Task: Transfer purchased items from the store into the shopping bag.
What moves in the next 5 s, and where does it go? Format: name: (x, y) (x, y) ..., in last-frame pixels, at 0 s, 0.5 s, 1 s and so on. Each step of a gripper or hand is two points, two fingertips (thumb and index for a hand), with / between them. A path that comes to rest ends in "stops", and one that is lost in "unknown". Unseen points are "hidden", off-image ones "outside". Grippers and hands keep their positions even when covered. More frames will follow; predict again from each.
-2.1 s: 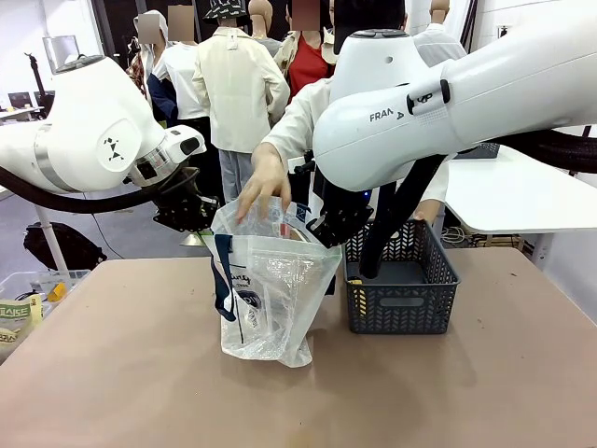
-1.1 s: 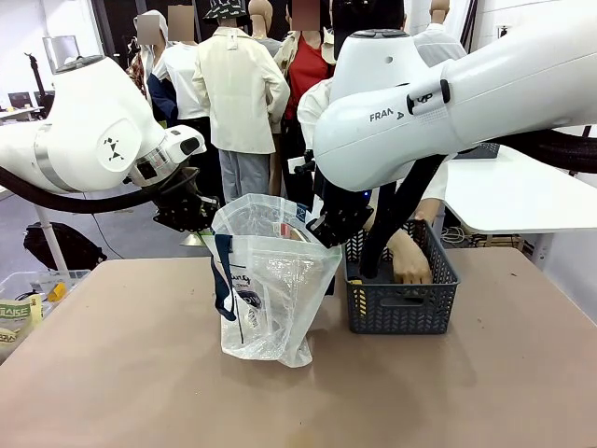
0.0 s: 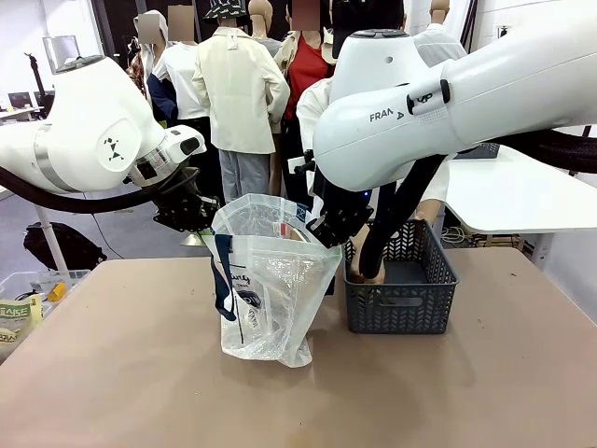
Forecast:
translucent shopping bag with navy handles: (271, 280) (271, 280) (271, 280) (271, 280) (269, 280) (263, 282) (262, 284) (262, 288) (261, 293) (257, 298) (256, 299)
dark gray plastic basket: (398, 278) (398, 278) (398, 278) (398, 278) (398, 278) (398, 278) (398, 278) (390, 255) (406, 213) (445, 174) (477, 172)
hand on the left: (376, 288)/(364, 295) outside outside (297, 195)/(273, 194) (313, 202)/(296, 192) (335, 244)/(327, 251) (337, 242)/(332, 253) (342, 220)/(339, 234) (364, 192)/(368, 205) (404, 163)/(417, 173) (448, 165)/(467, 171)
hand on the right: (414, 221)/(424, 227) (414, 221)/(424, 227) (414, 221)/(424, 227) (414, 221)/(424, 227) (413, 221)/(423, 227) (409, 222)/(420, 227) (406, 221)/(419, 225) (396, 208)/(405, 213) (389, 194)/(396, 201) outside outside
robot's left gripper: (209, 241)/(208, 241) (209, 241)/(208, 241) (209, 241)/(208, 241) (209, 241)/(208, 241) (209, 241)/(208, 241) (217, 239)/(217, 239) (239, 238)/(227, 244) (258, 221)/(239, 241) (260, 225)/(241, 245) (261, 221)/(243, 240) (261, 230)/(243, 248)
robot's right gripper: (333, 257)/(332, 257) (333, 257)/(332, 257) (333, 257)/(332, 257) (333, 257)/(332, 257) (333, 257)/(332, 258) (311, 257)/(311, 258) (294, 256)/(293, 256) (283, 260)/(282, 261) (257, 262)/(257, 263) (238, 271)/(237, 271) (229, 271)/(228, 271)

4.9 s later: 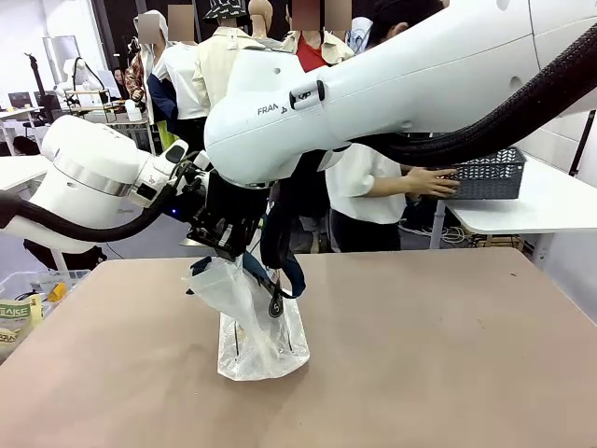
translucent shopping bag with navy handles: (256, 299) (256, 299) (256, 297) (256, 295) (257, 293) (257, 292) (257, 292) (257, 292) (223, 286) (167, 275) (110, 264)
dark gray plastic basket: (469, 171) (508, 175) (513, 176) (517, 177) stops
hand on the left: (442, 166)/(458, 171) (474, 162)/(505, 172) (477, 167)/(506, 177) (480, 171)/(508, 183) (485, 176)/(511, 186) stops
hand on the right: outside (457, 168)/(467, 170) (461, 165)/(469, 171) (464, 162)/(472, 171) (468, 162)/(473, 172) (468, 165)/(474, 173) outside (467, 169)/(471, 175) (463, 161)/(466, 168) (456, 148)/(457, 156) (448, 134)/(448, 143)
robot's left gripper: (262, 227)/(244, 245) (256, 239)/(243, 249) (250, 244)/(250, 245) (252, 245)/(252, 245) (252, 245)/(252, 245) (250, 245)/(250, 245) (250, 245)/(250, 246) (252, 245)/(251, 245) (245, 247)/(245, 247) (178, 214)/(178, 214) (112, 191)/(111, 191)
robot's right gripper: (230, 271)/(230, 271) (229, 270)/(229, 271) (230, 269)/(230, 269) (241, 254)/(234, 262) (291, 242)/(266, 259) (342, 201)/(304, 215) (458, 182)/(413, 196) outside/(560, 217) outside/(560, 237) outside/(561, 232) outside/(561, 232)

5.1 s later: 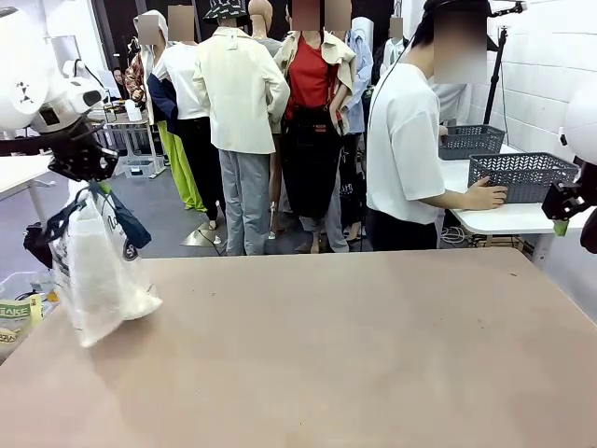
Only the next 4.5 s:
translucent shopping bag with navy handles: (99, 261) (92, 259) (84, 257) (78, 257) (72, 258) stops
dark gray plastic basket: (467, 143) (479, 151) (490, 160) (494, 162) stops
hand on the right: (447, 132)/(446, 141) (453, 139)/(455, 147) (460, 146)/(465, 154) (457, 155)/(462, 163) (453, 165)/(457, 173) (452, 170)/(456, 179) (452, 173)/(456, 182) (452, 175)/(457, 185) (454, 175)/(459, 185) (457, 175)/(462, 185)
robot's left gripper: (105, 192)/(105, 192) (117, 196)/(117, 196) (85, 194)/(85, 194) (59, 190)/(58, 190) (65, 187)/(53, 186) (95, 147)/(64, 145) (175, 151)/(141, 152) (205, 194)/(174, 197) (208, 202)/(177, 205) (207, 200)/(176, 203)

